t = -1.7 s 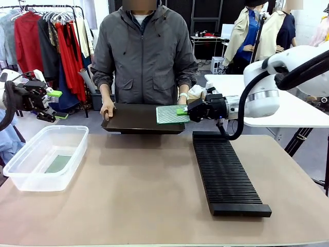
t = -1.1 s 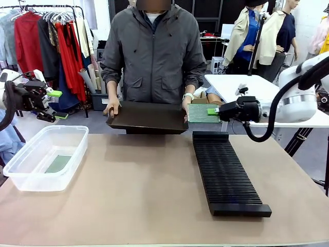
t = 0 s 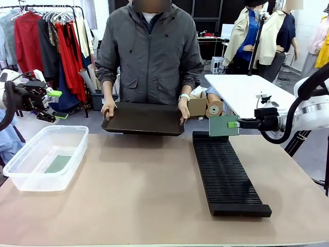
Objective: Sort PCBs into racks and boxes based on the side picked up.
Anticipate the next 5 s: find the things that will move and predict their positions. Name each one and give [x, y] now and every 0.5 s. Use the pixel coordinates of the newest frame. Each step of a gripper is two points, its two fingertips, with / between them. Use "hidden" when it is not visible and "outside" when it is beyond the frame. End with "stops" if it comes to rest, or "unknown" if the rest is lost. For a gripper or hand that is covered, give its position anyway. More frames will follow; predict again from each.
green circuit board: [224, 126] [221, 133] [218, 138] [219, 140] [219, 143] stops
robot's right gripper: [229, 125]/[229, 125] [226, 132]/[226, 132] [223, 137]/[223, 137] [224, 139]/[224, 139] [224, 143]/[224, 143] stops

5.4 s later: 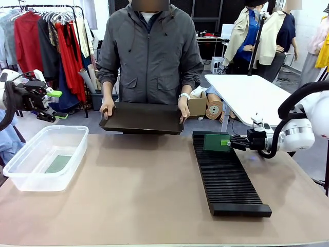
robot's right gripper: [222, 142]/[222, 143] [223, 143]/[223, 144] [223, 143]/[223, 143] [222, 143]/[222, 143] [222, 144]/[223, 144] [223, 143]/[224, 145] [224, 140]/[227, 145] [226, 139]/[230, 146] stops

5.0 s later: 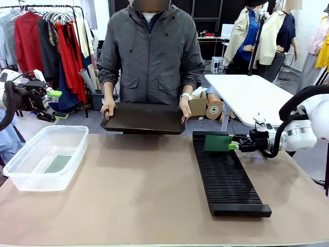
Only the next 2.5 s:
robot's right gripper: [226, 139]/[230, 146] [230, 123]/[235, 129] [234, 123]/[242, 123] [241, 128]/[247, 117] [243, 128]/[250, 109] [241, 124]/[250, 104]

